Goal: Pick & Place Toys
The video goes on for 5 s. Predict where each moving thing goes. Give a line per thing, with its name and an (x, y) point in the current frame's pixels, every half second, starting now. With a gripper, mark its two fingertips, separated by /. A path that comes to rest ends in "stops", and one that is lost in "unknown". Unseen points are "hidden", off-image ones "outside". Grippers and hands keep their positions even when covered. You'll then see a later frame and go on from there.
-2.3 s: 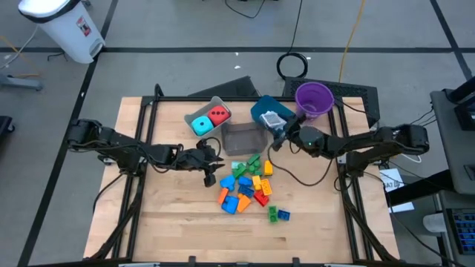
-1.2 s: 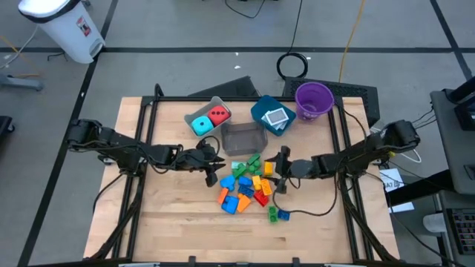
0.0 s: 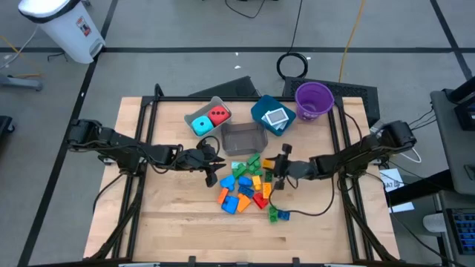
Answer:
yellow rounded brick: (269, 164) (260, 145) (258, 138) stops
dark blue brick: (284, 215) (284, 215) (284, 215) (284, 215) (284, 215) (284, 215) (284, 215) (283, 214) (278, 204) (265, 177) (255, 146)
robot's right gripper: (264, 165)/(265, 160) (258, 141)/(260, 137) (257, 142)/(261, 135) (251, 162)/(254, 149) (265, 213)/(265, 198) (283, 224)/(284, 210) (285, 221)/(285, 209) (285, 220)/(286, 210) (280, 209)/(281, 204) (260, 182)/(261, 177) (253, 148)/(255, 144)

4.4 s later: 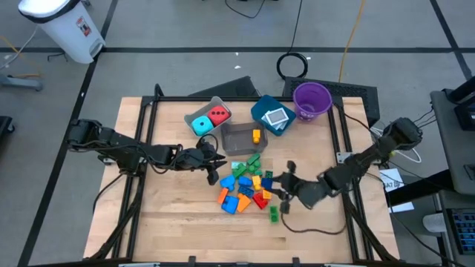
dark blue brick: (267, 183) (257, 152) (252, 145) stops
light blue stepped block: (228, 182) (228, 182) (228, 182) (228, 182) (228, 182) (227, 179) (229, 175) (230, 172) (234, 156) (237, 145) (235, 145)
orange long brick: (223, 195) (223, 195) (223, 195) (223, 195) (223, 195) (209, 191) stops
robot's left gripper: (226, 157)/(227, 161) (226, 157)/(227, 161) (225, 155)/(227, 159) (226, 166)/(227, 172) (224, 173)/(228, 189) (225, 176)/(230, 189) (227, 173)/(230, 182) (230, 176)/(231, 178) (237, 168)/(237, 171) (238, 147)/(239, 150) (236, 143)/(240, 151)
robot's right gripper: (265, 186)/(266, 181) (253, 153)/(255, 149) (251, 142)/(254, 135) (249, 159)/(252, 147) (254, 179)/(254, 166) stops

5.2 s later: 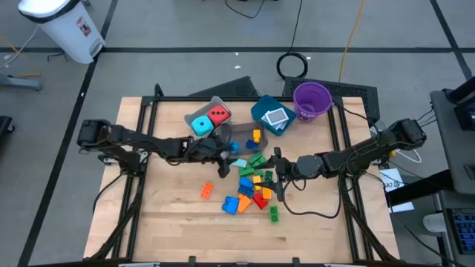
orange long brick: (206, 191) (206, 191) (206, 189) (210, 186) (219, 176) (227, 157) (233, 136) stops
robot's left gripper: (234, 149)/(238, 159) (207, 184)/(212, 194) (200, 188)/(208, 196) (203, 190)/(208, 196) (215, 183)/(218, 188) (231, 152)/(234, 158) (229, 138)/(233, 144) (228, 135)/(235, 144) (235, 155)/(236, 169) (228, 155)/(230, 168) (228, 154)/(230, 167)
robot's right gripper: (254, 182)/(254, 169) (255, 182)/(254, 169) (254, 182)/(254, 168) (254, 182)/(254, 169) (254, 182)/(254, 169) (254, 182)/(254, 169) (255, 182)/(255, 169) (255, 182)/(255, 169) (262, 189)/(262, 176) (269, 184)/(270, 172) (265, 194)/(264, 183)

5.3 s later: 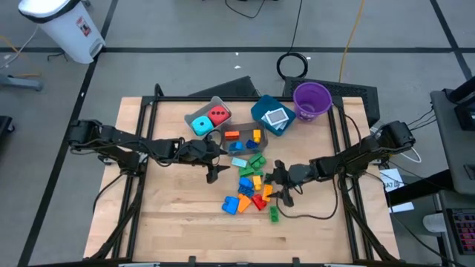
dark green square brick: (268, 178) (268, 178) (269, 180) (269, 182) (269, 183) (267, 176) (267, 173) (266, 172) (265, 171) (235, 171) (227, 171)
green brick: (246, 171) (246, 171) (246, 171) (246, 171) (246, 171) (246, 171) (246, 171) (246, 171) (246, 171) (215, 168) (208, 167)
yellow long brick: (267, 193) (267, 193) (267, 194) (267, 199) (266, 205) stops
robot's right gripper: (266, 195)/(264, 183) (269, 189)/(269, 177) (267, 169)/(270, 158) (271, 188)/(272, 178) (271, 178)/(274, 167) (268, 169)/(274, 161) (266, 178)/(267, 167) (265, 181)/(266, 170) (263, 176)/(264, 166) (263, 172)/(264, 170) (254, 156)/(255, 154)

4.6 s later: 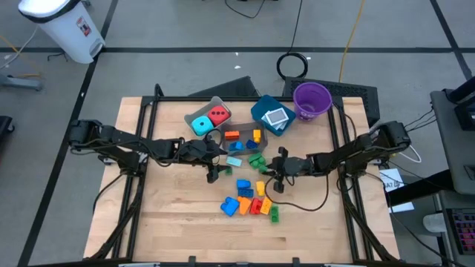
green stepped block: (259, 164) (258, 164) (258, 163) (258, 164) (262, 166) (262, 168) (261, 177) (261, 181) (259, 178) (256, 165) (252, 150)
robot's right gripper: (262, 171)/(263, 169) (254, 151)/(255, 149) (255, 148)/(258, 143) (253, 157)/(256, 145) (255, 171)/(257, 159) (261, 175)/(263, 163) (260, 186)/(258, 175) (264, 187)/(262, 175) (261, 181)/(261, 177) (250, 150)/(251, 146) (251, 143)/(255, 136)

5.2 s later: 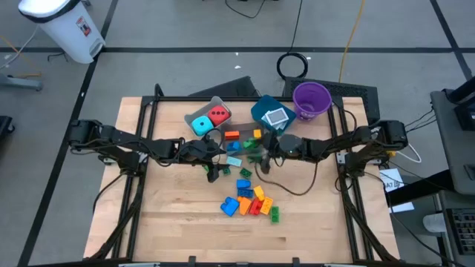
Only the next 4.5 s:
green long block: (274, 214) (274, 214) (274, 214) (273, 215) (266, 217) (259, 219) (254, 220) (250, 220) (247, 193) (245, 160)
robot's right gripper: (247, 155)/(251, 141) (264, 224)/(256, 207) (279, 232)/(273, 218) (277, 218)/(270, 208) (258, 220)/(254, 207) (254, 224)/(251, 210) (260, 230)/(257, 218) (253, 224)/(251, 217) (242, 203)/(242, 196) (242, 166)/(243, 160)

